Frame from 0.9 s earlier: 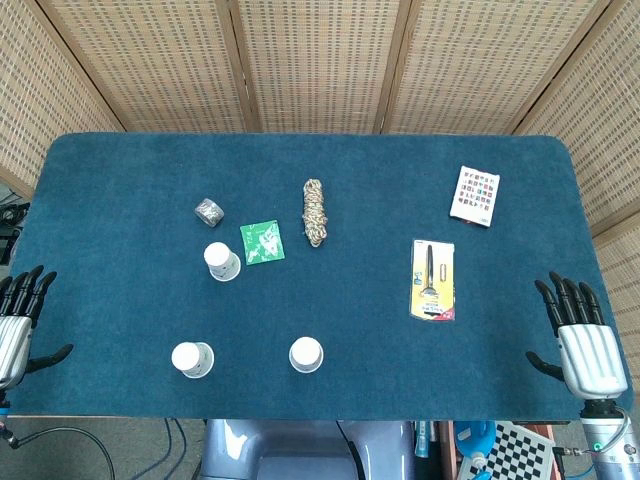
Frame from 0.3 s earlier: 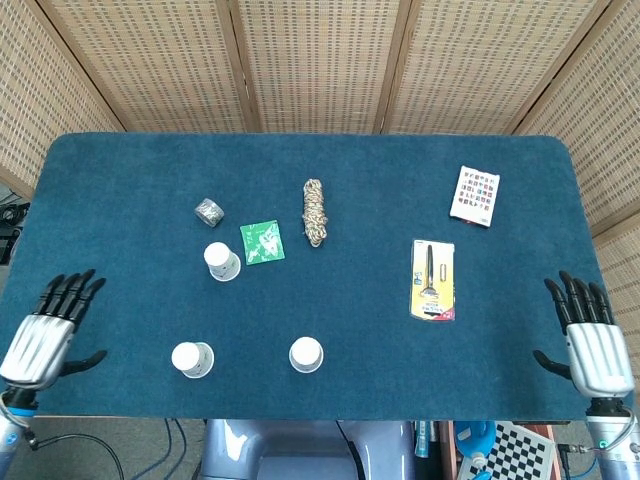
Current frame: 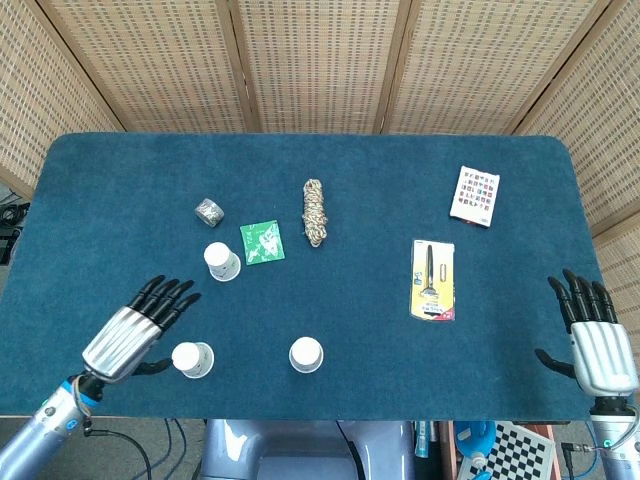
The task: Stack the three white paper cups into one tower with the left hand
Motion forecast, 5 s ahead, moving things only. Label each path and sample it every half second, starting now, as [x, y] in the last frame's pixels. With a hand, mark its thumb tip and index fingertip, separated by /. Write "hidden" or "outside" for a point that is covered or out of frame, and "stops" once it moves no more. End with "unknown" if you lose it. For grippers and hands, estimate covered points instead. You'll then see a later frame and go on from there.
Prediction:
white paper cup: [306, 355] [306, 355] [306, 355] [306, 355] [306, 357] [276, 291] [226, 251] [212, 248] [211, 251] [221, 260] [221, 260]
left robot hand: [173, 360]/[200, 295] [248, 370]/[300, 324] [287, 369]/[339, 328] [294, 364]/[325, 336] [294, 364]/[323, 336] [263, 303]/[284, 269] [216, 265]/[225, 227] [203, 261]/[210, 223] [201, 263]/[209, 218] [198, 283]/[219, 216] [175, 347]/[213, 288]
right robot hand: [536, 350]/[549, 278] [542, 348]/[557, 274] [551, 346]/[570, 273] [552, 345]/[572, 272] [551, 346]/[571, 272] [549, 346]/[568, 273] [547, 347]/[564, 274] stops

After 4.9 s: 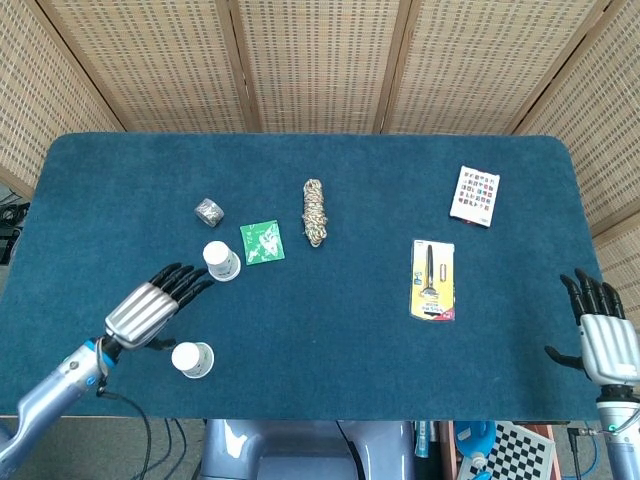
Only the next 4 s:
white paper cup: [193, 359] [193, 359] [193, 359] [196, 353] [201, 304] [202, 254] [203, 248] [212, 254] [219, 258]
left robot hand: [175, 342]/[213, 282] [174, 368]/[213, 311] [178, 376]/[207, 334] [185, 368]/[204, 335] [193, 320]/[204, 286] [197, 271]/[203, 235] [198, 265]/[204, 228] [203, 269]/[211, 220] [182, 264]/[180, 193]

